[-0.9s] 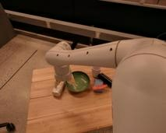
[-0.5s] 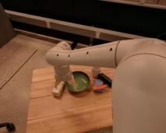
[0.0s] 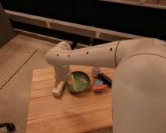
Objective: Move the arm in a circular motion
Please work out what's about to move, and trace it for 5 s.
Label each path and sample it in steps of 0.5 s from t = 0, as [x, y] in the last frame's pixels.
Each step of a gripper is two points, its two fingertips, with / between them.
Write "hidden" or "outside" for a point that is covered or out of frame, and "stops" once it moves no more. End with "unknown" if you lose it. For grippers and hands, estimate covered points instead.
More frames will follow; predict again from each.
robot's right gripper: [58, 88]/[74, 86] [58, 88]/[74, 86] [58, 88]/[74, 86] [59, 87]/[74, 85] [68, 68]/[82, 68] [72, 62]/[86, 62] [77, 60]/[92, 60] [72, 50]/[85, 47] [52, 51]/[64, 47] [49, 58]/[62, 53] [67, 65]/[82, 62]

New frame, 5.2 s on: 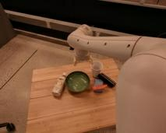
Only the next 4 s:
robot's right gripper: [75, 66]/[90, 64] [82, 59]/[95, 57] [60, 57]/[72, 53] [66, 68]/[78, 64] [86, 60]/[99, 58] [57, 51]/[69, 45] [38, 58]/[50, 50] [45, 65]/[59, 58] [69, 66]/[83, 61]

